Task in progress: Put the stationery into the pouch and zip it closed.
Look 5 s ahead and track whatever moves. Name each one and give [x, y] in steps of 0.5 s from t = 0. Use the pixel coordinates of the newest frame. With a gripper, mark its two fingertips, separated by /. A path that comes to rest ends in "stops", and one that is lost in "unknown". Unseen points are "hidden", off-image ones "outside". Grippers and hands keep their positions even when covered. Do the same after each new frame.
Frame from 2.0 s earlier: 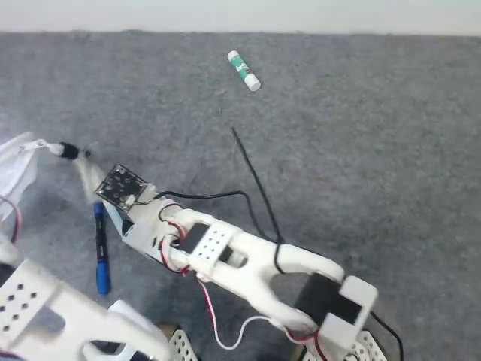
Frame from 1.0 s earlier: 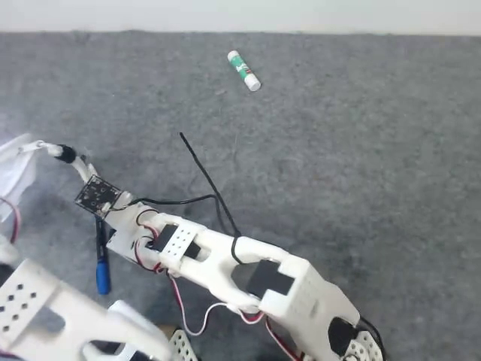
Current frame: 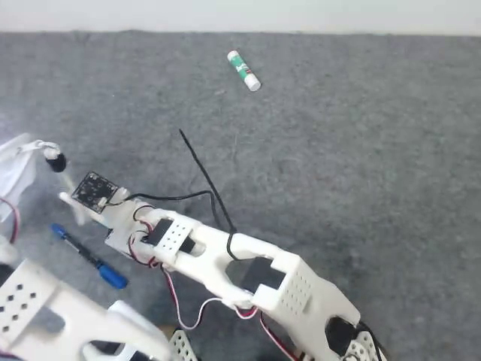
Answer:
pastel pink and blue highlighter: [94, 215] [123, 212] [168, 213] [206, 217] [221, 216] [226, 223] [232, 230] stops
right gripper: [95, 220]/[100, 214] [122, 216]/[127, 210] [164, 214]/[170, 208] [200, 217]/[206, 209] [211, 214]/[221, 205] [208, 216]/[222, 205] [204, 218]/[224, 205] [202, 216]/[221, 203] [202, 215]/[218, 204] [204, 215]/[214, 206] [207, 215]/[213, 209]

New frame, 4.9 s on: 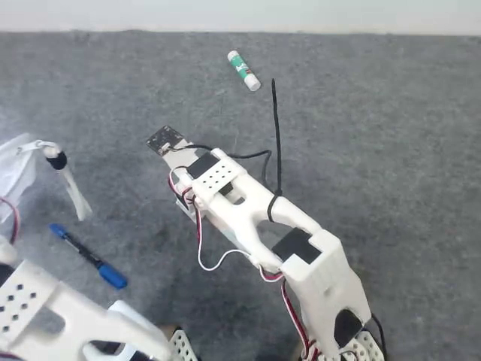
white mesh zipper pouch: [6, 178] [21, 161] [79, 140] [127, 138] [150, 151] [151, 153] stops
pastel pink and blue highlighter: [228, 232] [237, 235] [259, 231] [276, 226] [286, 225] [266, 221] [246, 218] [219, 179] [192, 140] [170, 109] [165, 107]
left gripper: outside outside [54, 143]/[60, 138] [70, 146]/[76, 142] [96, 151]/[102, 147] [98, 153]/[104, 149] stops
right gripper: [205, 215]/[212, 208] [212, 217]/[219, 210] [234, 207]/[242, 201] [252, 196]/[261, 190] [262, 190]/[271, 184] [243, 187]/[255, 181] [224, 184]/[239, 178] [202, 147]/[219, 142] [179, 111]/[199, 106] [161, 81]/[181, 77] [156, 78]/[175, 75]

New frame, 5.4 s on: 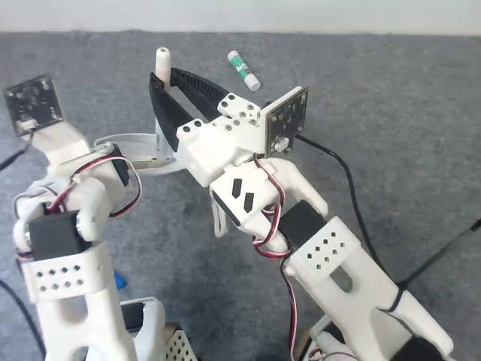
white mesh zipper pouch: [152, 155] [152, 156] [152, 158] [152, 158] [152, 157] [86, 151] [33, 156] hidden hidden hidden hidden
pastel pink and blue highlighter: [162, 105] [159, 129] [156, 152] [154, 169] [153, 163] [89, 158] hidden hidden hidden hidden hidden
left gripper: [100, 155]/[106, 151] [100, 155]/[106, 152] [100, 156]/[106, 152] [100, 156]/[106, 153] [100, 156]/[106, 153] [34, 162]/[39, 157] outside outside outside outside outside
right gripper: [152, 76]/[171, 74] [148, 116]/[166, 104] [144, 156]/[161, 134] [140, 192]/[158, 161] [140, 210]/[159, 179] [137, 231]/[154, 198] [130, 253]/[144, 221] [117, 263]/[129, 233] [102, 264]/[113, 237] [87, 264]/[98, 241] [79, 262]/[90, 242]

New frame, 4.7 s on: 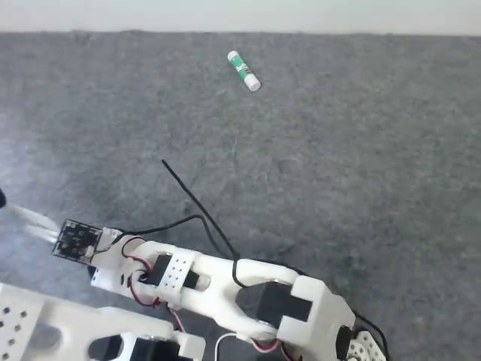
blue and black marker: hidden hidden hidden hidden hidden hidden [216, 202] [234, 202] [240, 209] [238, 208] [236, 208]
right gripper: [81, 265]/[92, 242] [77, 259]/[88, 242] [80, 255]/[85, 247] [84, 245]/[89, 238] [126, 230]/[130, 224] [167, 216]/[172, 209] [208, 201]/[213, 195] [224, 200]/[231, 192] [221, 203]/[239, 189] [210, 198]/[228, 185] [204, 195]/[222, 183]

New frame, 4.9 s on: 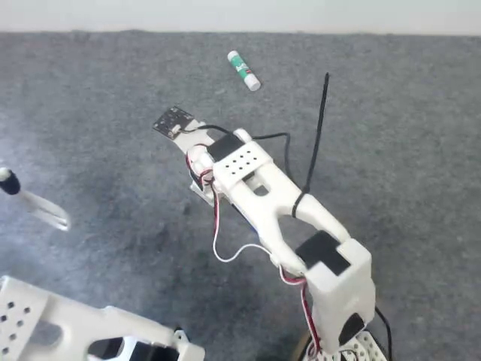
white mesh zipper pouch: hidden hidden hidden [5, 165] [29, 164] [90, 153] [127, 157] [129, 161] stops
blue and black marker: [236, 208] hidden hidden hidden [244, 213] [259, 203] [277, 198] [290, 211] [292, 215] [273, 208] [233, 181]
left gripper: outside outside outside outside outside [33, 161]/[38, 156] [75, 157]/[81, 153] [77, 160]/[83, 156] stops
right gripper: [204, 196]/[222, 183] [204, 194]/[219, 183] [207, 192]/[214, 186] [213, 192]/[219, 186] [224, 198]/[230, 192] [239, 185]/[245, 180] [254, 177]/[261, 172] [264, 185]/[273, 180] [264, 186]/[274, 179] [244, 180]/[257, 170] [209, 150]/[227, 142]

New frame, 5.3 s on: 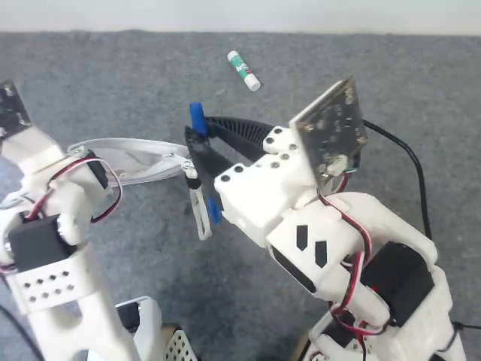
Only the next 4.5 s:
blue and black marker: [205, 162] [182, 132] [162, 110] [154, 114] [150, 136] [145, 153] [137, 165] [134, 169] [134, 167] [141, 164]
left gripper: [77, 160]/[83, 156] [77, 160]/[83, 156] [77, 160]/[83, 156] [77, 160]/[83, 156] [77, 160]/[83, 156] [77, 159]/[83, 154] [80, 159]/[86, 154] [79, 159]/[85, 154] [78, 159]/[84, 154] [86, 155]/[92, 151]
right gripper: [186, 129]/[206, 123] [168, 99]/[189, 95] [152, 78]/[174, 75] [145, 87]/[166, 83] [141, 116]/[160, 112] [138, 146]/[154, 139] [128, 177]/[147, 153] [132, 192]/[147, 169] [141, 200]/[154, 179] [190, 212]/[202, 192]

